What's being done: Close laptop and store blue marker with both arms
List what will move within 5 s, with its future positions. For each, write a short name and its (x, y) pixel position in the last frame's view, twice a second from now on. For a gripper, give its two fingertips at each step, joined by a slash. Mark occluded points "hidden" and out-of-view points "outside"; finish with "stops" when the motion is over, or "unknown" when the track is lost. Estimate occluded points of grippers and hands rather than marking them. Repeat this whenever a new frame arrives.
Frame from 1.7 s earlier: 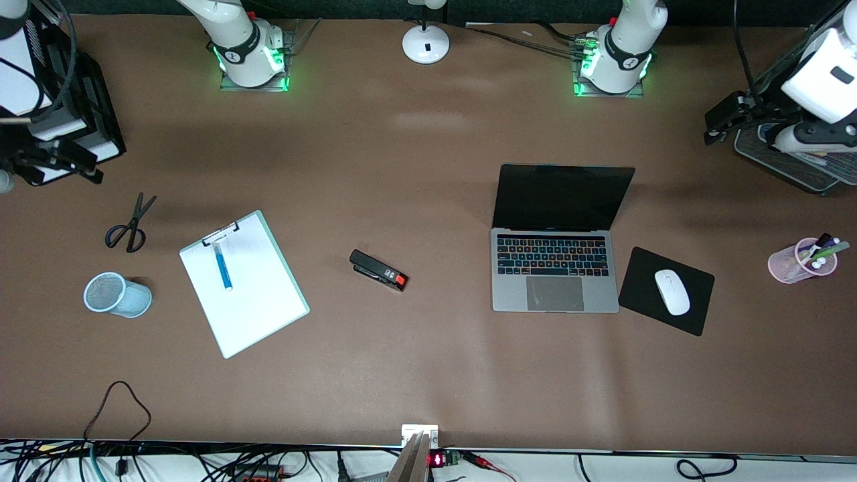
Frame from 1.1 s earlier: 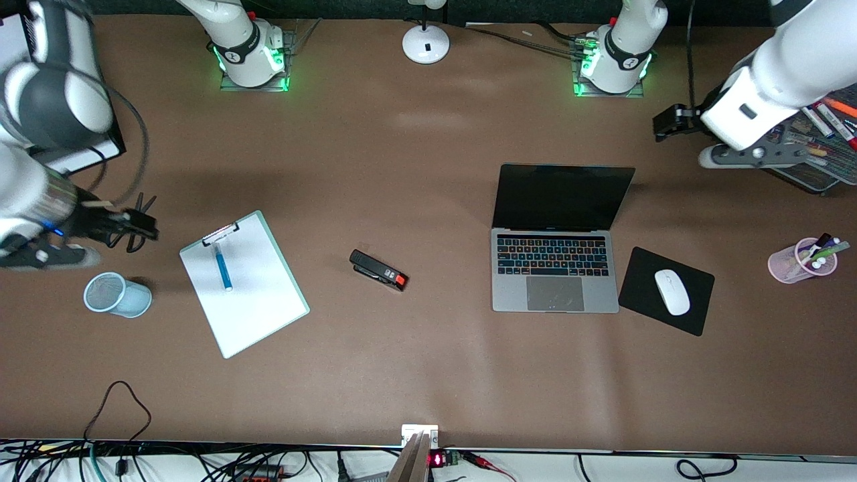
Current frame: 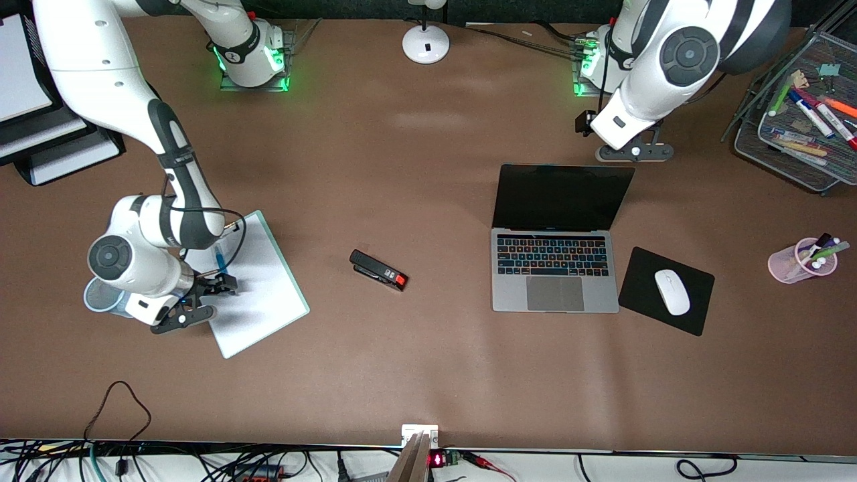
silver laptop: (558, 238) (558, 238) (558, 238) (558, 241) (558, 251) (557, 264) (556, 269) stops
blue marker: (222, 266) (222, 266) (222, 266) (222, 266) (222, 266) (222, 266) (222, 266) (222, 266) (221, 267) (205, 279) (180, 292)
robot's left gripper: (585, 133)/(628, 132) (578, 141)/(618, 140) (564, 155)/(602, 153) (556, 170)/(594, 169) (548, 191)/(586, 191) (545, 220)/(582, 219) (545, 246)/(581, 244) (539, 255)/(572, 253) (536, 262)/(568, 260) (542, 271)/(575, 268) (572, 277)/(608, 272)
robot's right gripper: (195, 303)/(231, 292) (202, 305)/(234, 294) (209, 297)/(238, 286) (215, 290)/(236, 282) (218, 290)/(233, 284) (219, 289)/(232, 284) (219, 289)/(232, 284) (221, 289)/(233, 284) (224, 288)/(230, 285) (213, 304)/(220, 301) (189, 316)/(196, 311)

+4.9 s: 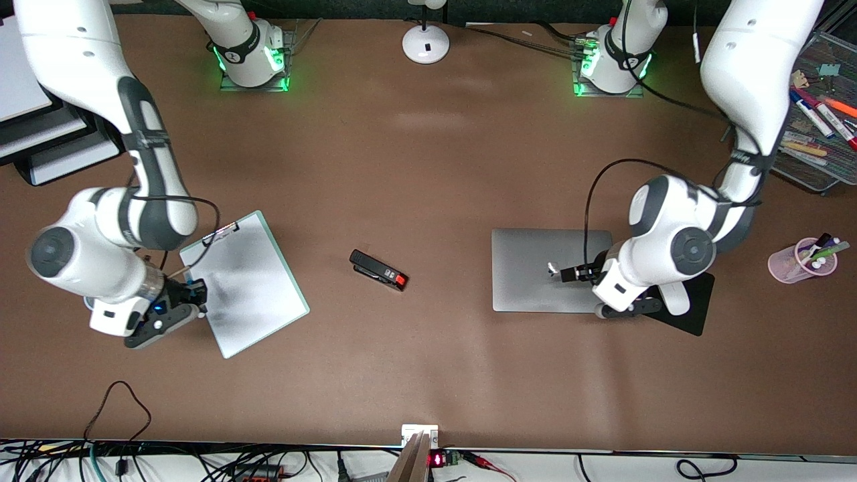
blue marker: (193, 288) (143, 296) (98, 280) (98, 251) (94, 243) (86, 263) (87, 276) (100, 279) (109, 281) (113, 286) (113, 287)
robot's left gripper: (565, 278)/(601, 273) (596, 264)/(636, 258) (628, 235)/(675, 228) (644, 207)/(696, 203) (662, 177)/(719, 174) (678, 167)/(737, 164) (708, 154)/(768, 154) (699, 148)/(758, 149) stops
robot's right gripper: (196, 314)/(203, 310) (143, 321)/(150, 314) (103, 285)/(108, 277) (104, 236)/(105, 228) (100, 240)/(100, 231) (88, 266)/(89, 258) (94, 273)/(95, 265) (104, 278)/(105, 270) (114, 279)/(116, 272) (117, 284)/(118, 276) (118, 288)/(120, 280)

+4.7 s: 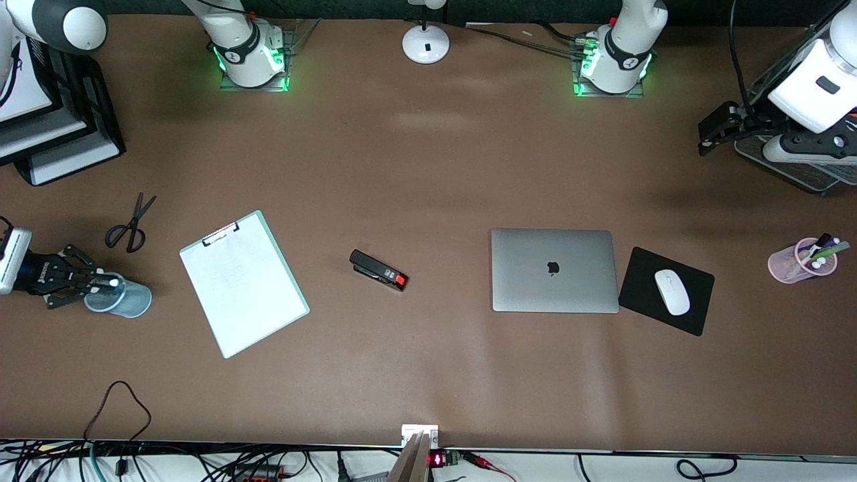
robot's right gripper: (118, 288)/(120, 280) (116, 287)/(118, 280) (114, 285)/(117, 278) (119, 285)/(121, 278) (122, 286)/(124, 279) (107, 298)/(115, 273) (67, 291)/(81, 250) (32, 273)/(50, 229) (60, 273)/(83, 232) (94, 272)/(127, 238) (107, 233)/(153, 220)

